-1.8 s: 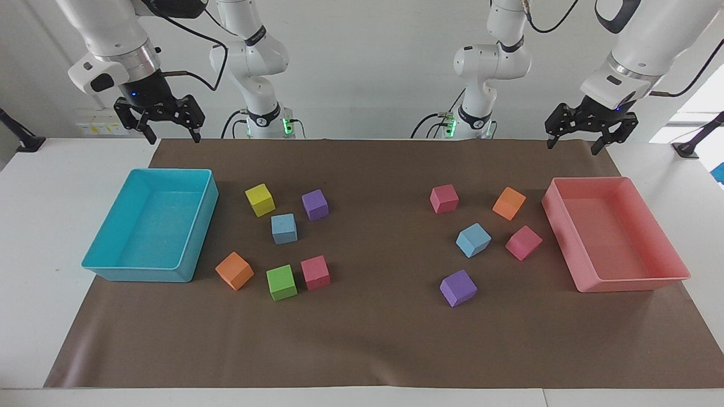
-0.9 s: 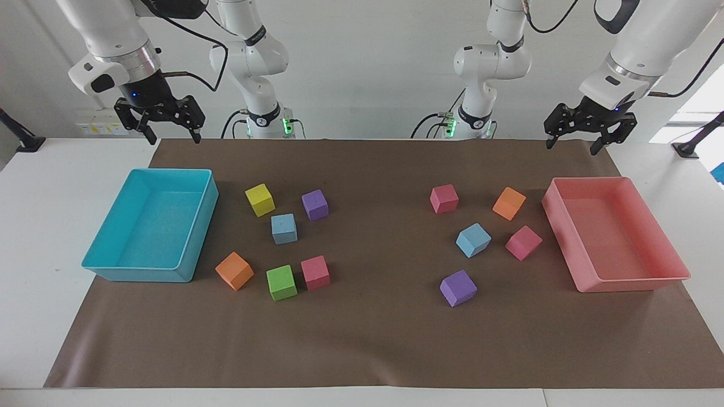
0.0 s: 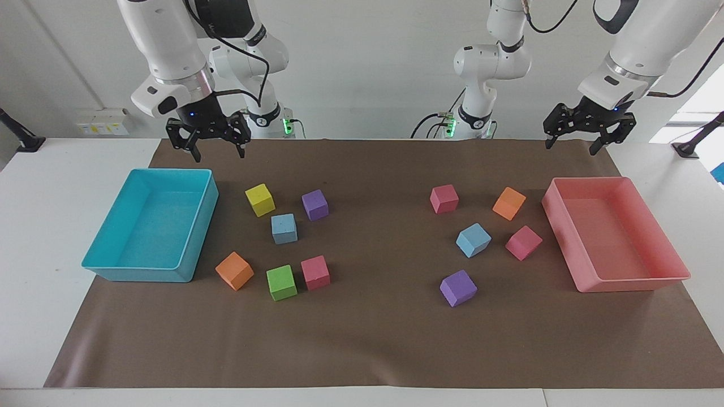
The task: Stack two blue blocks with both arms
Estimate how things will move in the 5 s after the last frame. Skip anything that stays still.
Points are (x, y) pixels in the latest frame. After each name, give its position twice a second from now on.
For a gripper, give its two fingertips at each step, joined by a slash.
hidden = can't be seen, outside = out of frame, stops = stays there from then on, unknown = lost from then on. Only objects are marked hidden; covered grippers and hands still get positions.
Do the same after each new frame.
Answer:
blue block: (284, 228) (284, 228) (284, 228) (284, 228) (284, 228) (284, 228) (283, 229) (282, 229) (281, 227) (303, 227) (349, 233)
robot's right gripper: (202, 161)/(242, 157) (235, 202)/(272, 197) (252, 218)/(285, 213) (265, 223)/(296, 218) (265, 226)/(295, 221) (266, 227)/(295, 222) (273, 229)/(293, 226) (273, 231)/(293, 228) (270, 224)/(291, 221) (291, 224)/(312, 221) (342, 232)/(362, 231)

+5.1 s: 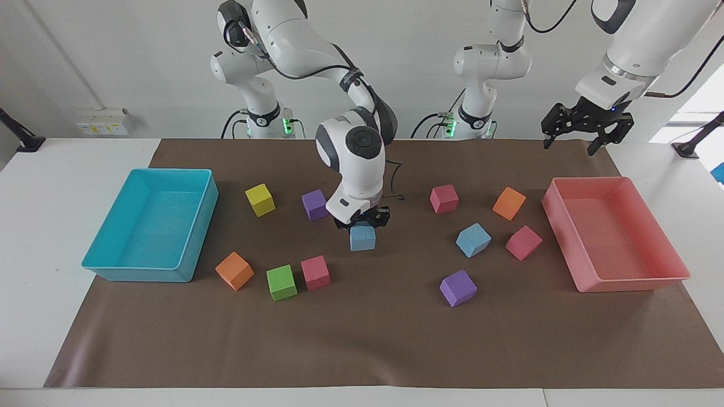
blue block: (362, 235) (380, 237) stops
robot's left gripper: (549, 145)/(591, 151) (549, 145)/(591, 151) (549, 145)/(591, 151) (549, 145)/(591, 151) (552, 151)/(594, 156) (541, 169)/(585, 175) (532, 194)/(575, 202) (524, 198)/(565, 210) (501, 205)/(534, 224) (472, 222)/(499, 242) (469, 229)/(495, 249)
robot's right gripper: (351, 234)/(371, 233) (370, 237)/(390, 236) (369, 235)/(387, 235) (368, 235)/(386, 235) (364, 233)/(391, 233) (361, 224)/(393, 223) (339, 218)/(372, 216) (323, 227)/(352, 218) (334, 231)/(350, 222) (346, 231)/(346, 231) (348, 231)/(348, 231)

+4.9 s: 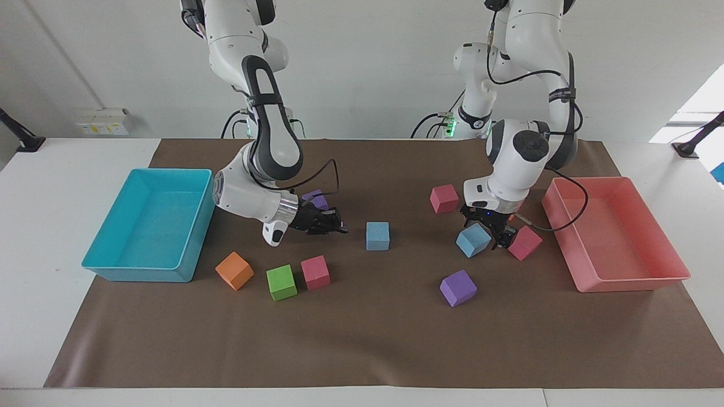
blue block: (473, 240) (473, 240) (469, 237) (470, 239) (472, 239) (446, 236) (415, 230) (391, 225) (380, 224) stops
robot's left gripper: (470, 227)/(496, 248) (464, 233)/(490, 252) (462, 235)/(481, 250) (463, 237)/(479, 248) (465, 238)/(483, 248) (444, 237)/(464, 243) (405, 230)/(425, 234) (380, 224)/(400, 228) (369, 227)/(388, 229) stops

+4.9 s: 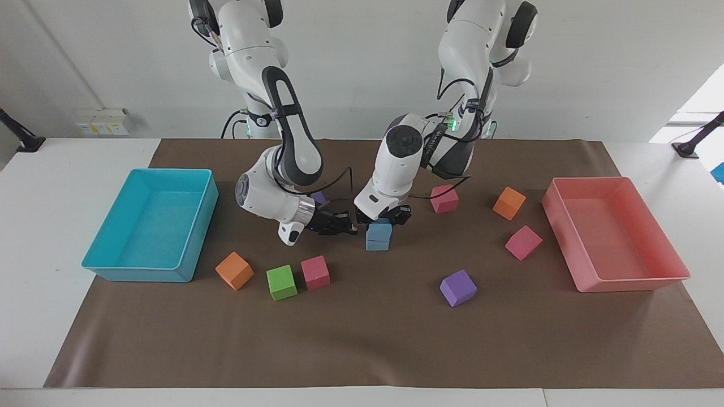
robot's left gripper: (369, 229)/(388, 230) (363, 230)/(392, 231) (362, 229)/(393, 230) (364, 230)/(397, 231) (387, 221)/(421, 220) (447, 197)/(482, 201) (528, 173)/(567, 178) (551, 147)/(592, 150) (553, 143)/(593, 146) (558, 142)/(599, 144) (558, 141)/(599, 143)
robot's right gripper: (355, 233)/(355, 233) (355, 233)/(355, 233) (356, 233)/(356, 233) (349, 234)/(350, 234) (313, 239)/(327, 232) (271, 233)/(304, 223) (233, 226)/(270, 220) (199, 194)/(238, 190) (173, 153)/(213, 151) (171, 143)/(212, 141) (169, 142)/(210, 141)

